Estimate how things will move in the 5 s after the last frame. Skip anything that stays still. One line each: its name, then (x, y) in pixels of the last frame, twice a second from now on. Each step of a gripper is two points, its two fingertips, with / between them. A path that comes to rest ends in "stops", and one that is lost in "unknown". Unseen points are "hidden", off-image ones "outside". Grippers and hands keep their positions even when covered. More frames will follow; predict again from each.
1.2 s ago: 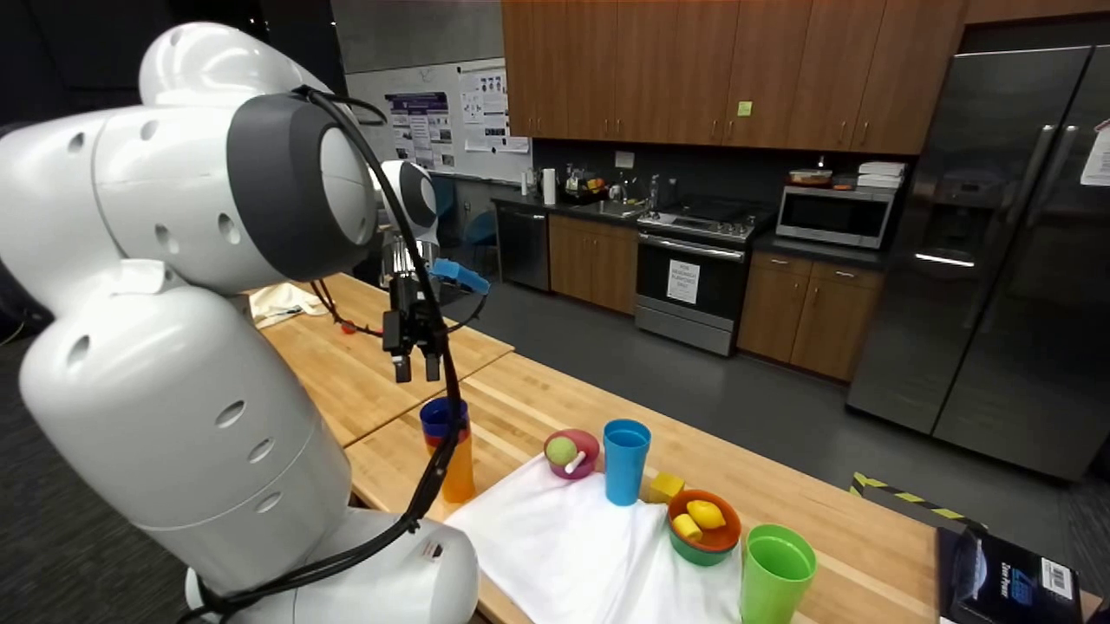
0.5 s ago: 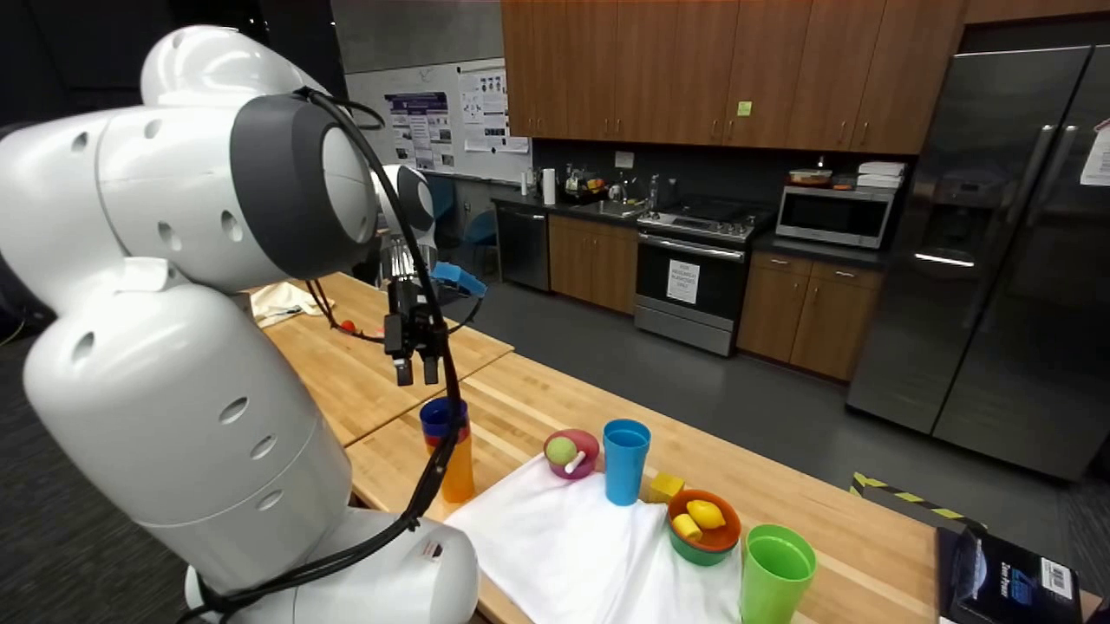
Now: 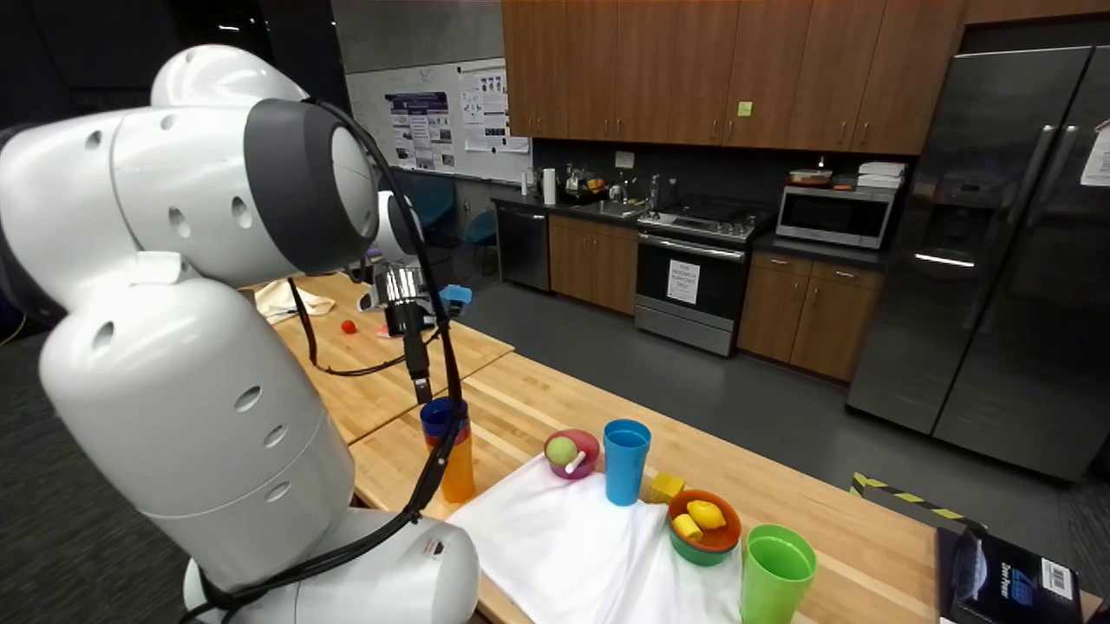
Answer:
stack of blue, red and orange cups: (449, 449) (449, 449) (449, 449) (449, 450) (441, 452) (432, 450) (433, 444) (443, 436) (451, 427) (453, 417) (454, 415)
gripper: (428, 402)/(427, 405) (432, 405)/(439, 413) (437, 421)/(444, 430) (435, 431)/(441, 441) (434, 428)/(435, 441) (441, 420)/(432, 442) (444, 431)/(437, 445) (443, 435)/(440, 439) (451, 412)/(449, 415) (449, 389)/(448, 392) (446, 403)/(445, 406)

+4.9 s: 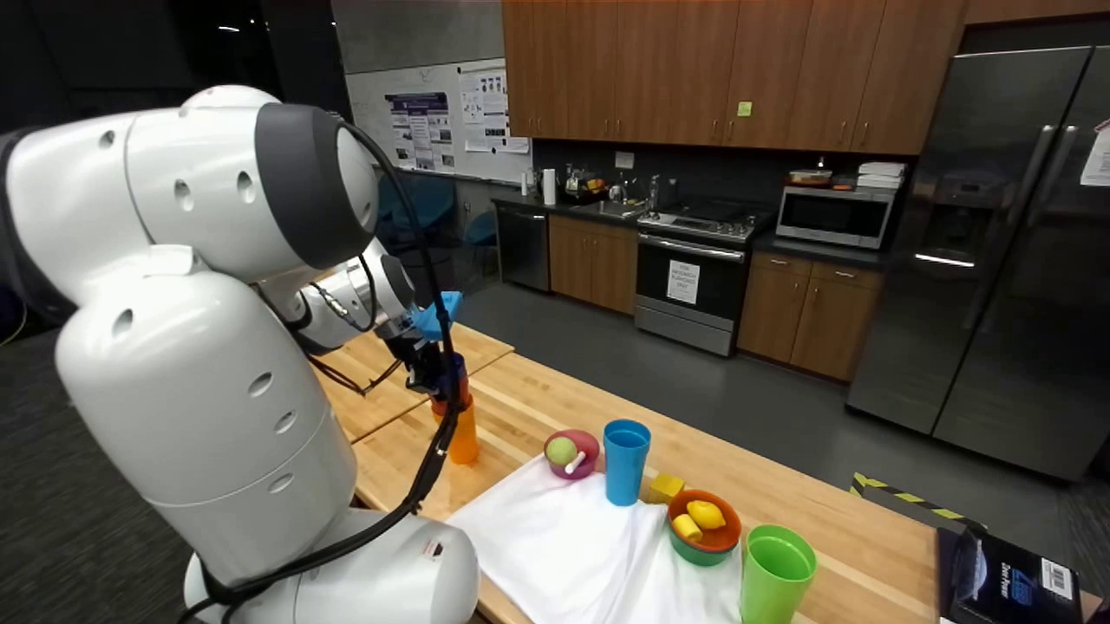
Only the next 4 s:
stack of blue, red and orange cups: (454, 409) (454, 428) (453, 426) (446, 415) (440, 403) stops
gripper: (445, 396)/(444, 399) (448, 418)/(447, 421) (447, 417)/(446, 420) (442, 406)/(441, 408) (434, 386)/(433, 389) (433, 381)/(432, 383) (432, 380)/(429, 387) (428, 369)/(423, 384) (427, 332)/(426, 349)

